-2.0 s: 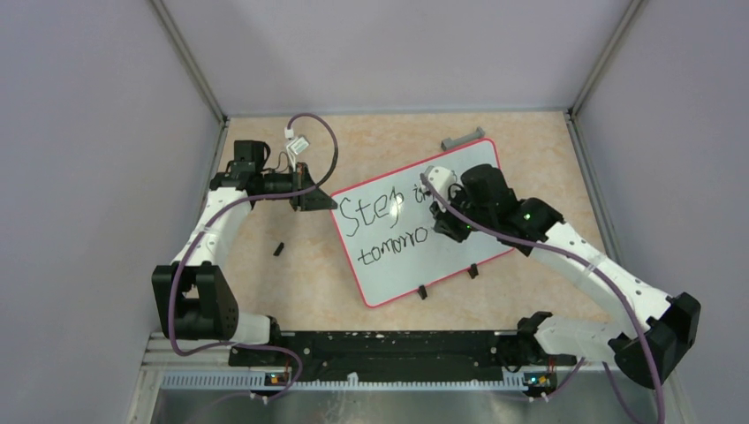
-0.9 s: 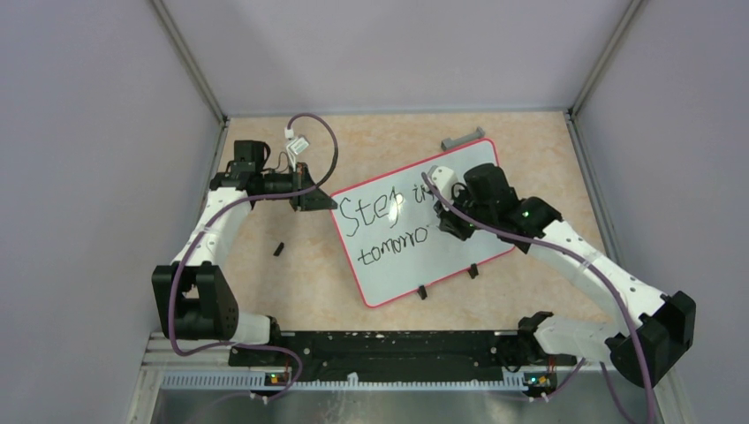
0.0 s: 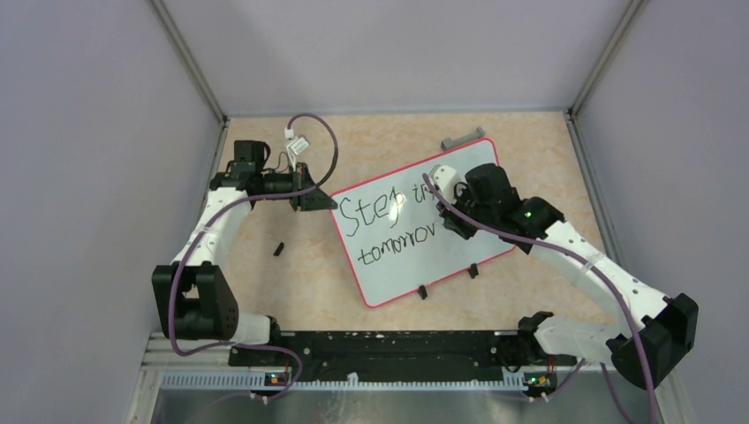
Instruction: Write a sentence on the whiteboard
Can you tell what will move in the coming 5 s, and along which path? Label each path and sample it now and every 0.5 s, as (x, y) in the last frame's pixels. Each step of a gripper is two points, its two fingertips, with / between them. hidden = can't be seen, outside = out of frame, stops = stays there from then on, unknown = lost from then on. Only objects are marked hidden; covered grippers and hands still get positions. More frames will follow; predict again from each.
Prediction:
white marker pen: (446, 226) (451, 232) (451, 228) (451, 225) (464, 220) (464, 217) (463, 218) (463, 219) (466, 217) (468, 217) (470, 224)
robot's right gripper: (447, 222)/(447, 221) (452, 228)/(453, 228) (453, 226)/(453, 226) (452, 222)/(452, 221) (469, 217)/(470, 217) (466, 214)/(466, 214) (467, 224)/(468, 224) (466, 220)/(467, 219) (469, 214)/(469, 214) (472, 214)/(472, 213) (473, 223)/(474, 222)

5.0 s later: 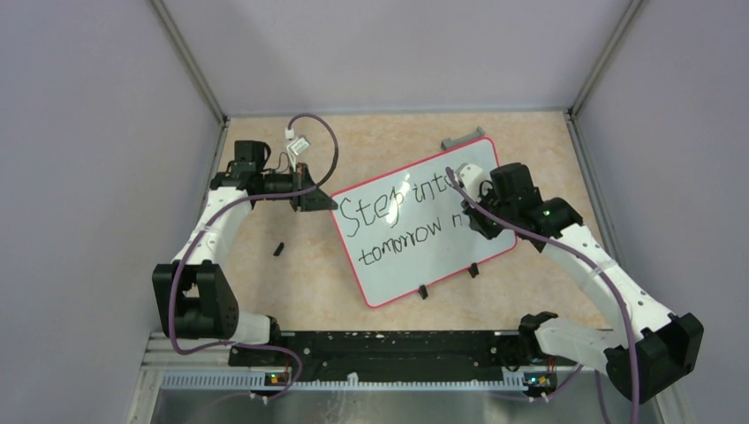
robot's right gripper: (473, 223)/(474, 223) (480, 217)/(481, 216) (477, 211)/(478, 210) (475, 213)/(476, 213) (480, 216)/(480, 216) (480, 214)/(481, 214) (477, 213)/(478, 212) (475, 214)/(476, 213) (476, 223)/(476, 223) (484, 220)/(485, 219) (480, 209)/(481, 209)

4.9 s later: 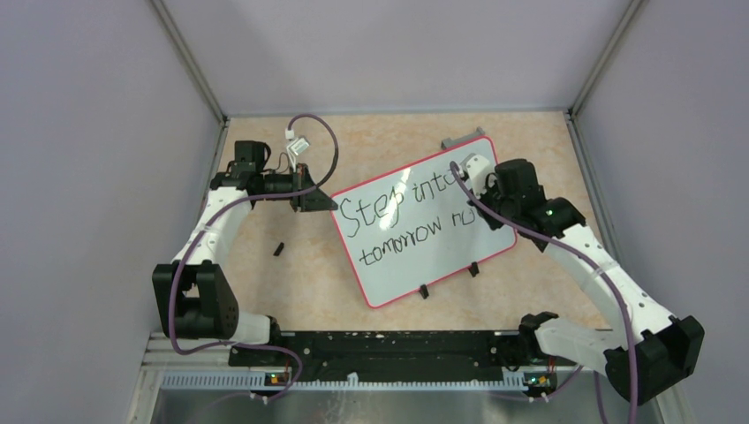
white marker pen: (479, 214) (473, 217) (485, 211) (487, 209) (489, 215) (489, 217) (489, 210) (493, 213) (493, 207) stops
robot's right gripper: (481, 210)/(482, 209) (474, 214)/(475, 213) (487, 209)/(488, 208) (490, 207)/(491, 207) (489, 210)/(489, 210) (492, 217)/(492, 216) (491, 205)/(492, 204) (496, 212)/(496, 211) (495, 204)/(496, 203) (497, 202)/(498, 201) (501, 211)/(502, 210)

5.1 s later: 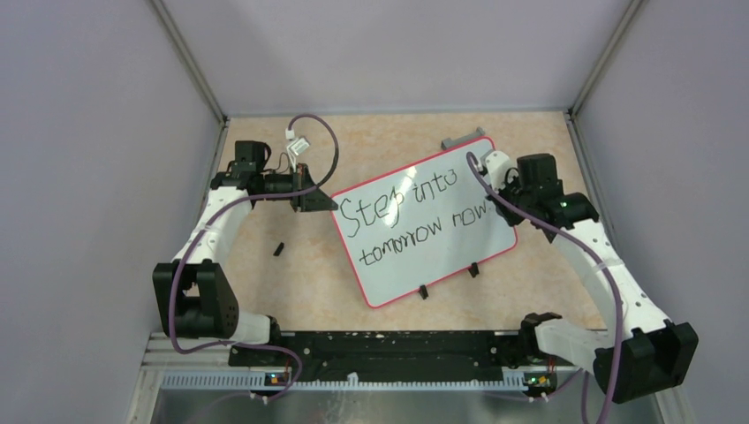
white marker pen: (499, 211) (499, 212) (490, 181) (485, 190) (480, 192) (480, 190) (478, 186) (468, 181) (454, 192) (445, 211) (443, 219)
black marker cap: (279, 248) (279, 248) (279, 248) (279, 248) (279, 248) (279, 248) (276, 233) (287, 172) (335, 166) (383, 215) (392, 228)
robot's left gripper: (337, 205)/(337, 205) (337, 205)/(337, 205) (331, 193)/(339, 200) (260, 167)/(279, 176) (258, 245)/(275, 255) (268, 247)/(281, 255) (274, 249)/(275, 249) (265, 159)/(265, 159) (337, 161)/(337, 161) (380, 220)/(380, 220) (386, 230)/(386, 230)
robot's right gripper: (500, 209)/(501, 208) (500, 210)/(501, 210) (490, 178)/(490, 177) (471, 184)/(472, 183) (465, 187)/(466, 186) (466, 184)/(466, 184) (466, 183)/(466, 183) (459, 178)/(459, 177) (451, 185)/(451, 185) (437, 212)/(438, 212) (434, 219)/(434, 219)

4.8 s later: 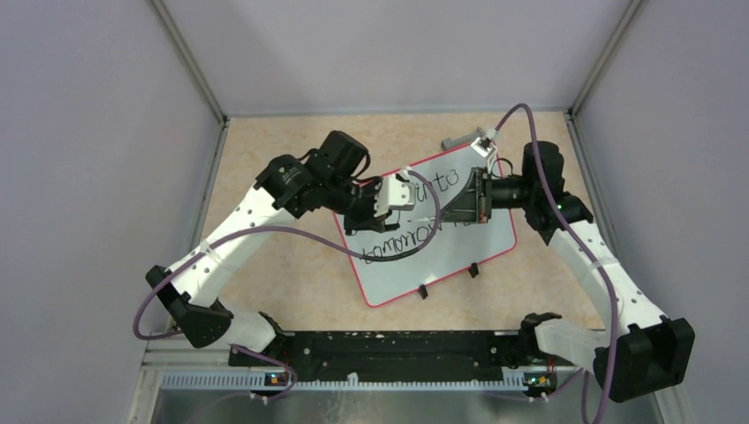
white marker pen: (445, 218) (439, 223) (436, 225) (435, 225) (434, 226) (431, 227) (427, 227) (426, 220) (425, 211) (424, 213) (423, 218)
black marker cap: (391, 227) (393, 228) (395, 228) (395, 229) (394, 232) (396, 233) (401, 232) (403, 224) (404, 212) (403, 216) (402, 222)
robot's left gripper: (384, 228)/(384, 228) (386, 230)/(386, 230) (388, 230)/(388, 230) (389, 230)/(389, 230) (385, 234)/(385, 234) (386, 235)/(386, 235) (392, 235)/(392, 235) (400, 231)/(400, 231) (401, 177)/(405, 197) (393, 193)/(394, 216) (403, 224)/(402, 233)

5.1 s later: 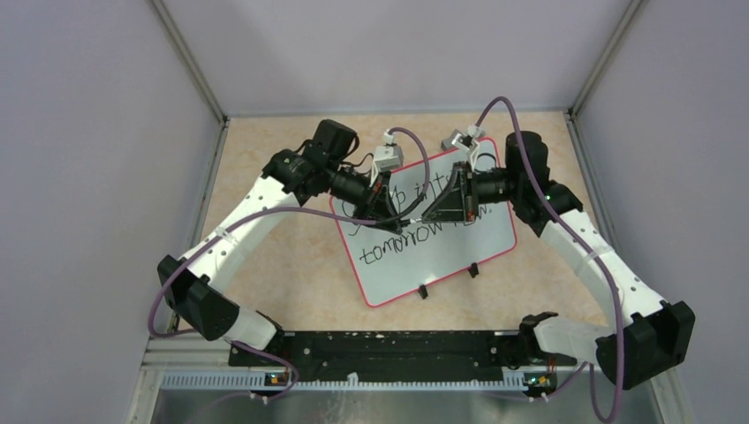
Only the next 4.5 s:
white marker pen: (423, 219) (424, 219) (415, 205) (357, 145) (300, 158) (294, 200) (290, 237) (294, 244) stops
black marker cap: (401, 224) (403, 224) (393, 212) (337, 162) (287, 175) (282, 215) (279, 251) (284, 260) stops
robot's left gripper: (403, 228)/(403, 230) (406, 230)/(406, 230) (404, 220)/(404, 221) (338, 160)/(339, 160) (271, 201)/(271, 201) (275, 245)/(275, 245) (274, 257)/(278, 258) (270, 256)/(284, 260) (251, 188)/(275, 197) (244, 170)/(271, 175)
robot's right gripper: (421, 218)/(421, 218) (421, 220)/(421, 219) (423, 211)/(424, 209) (456, 166)/(462, 157) (485, 170)/(496, 164) (483, 188)/(496, 182) (484, 189)/(496, 182) (485, 193)/(499, 187) (505, 170)/(524, 162) (546, 166)/(566, 165)

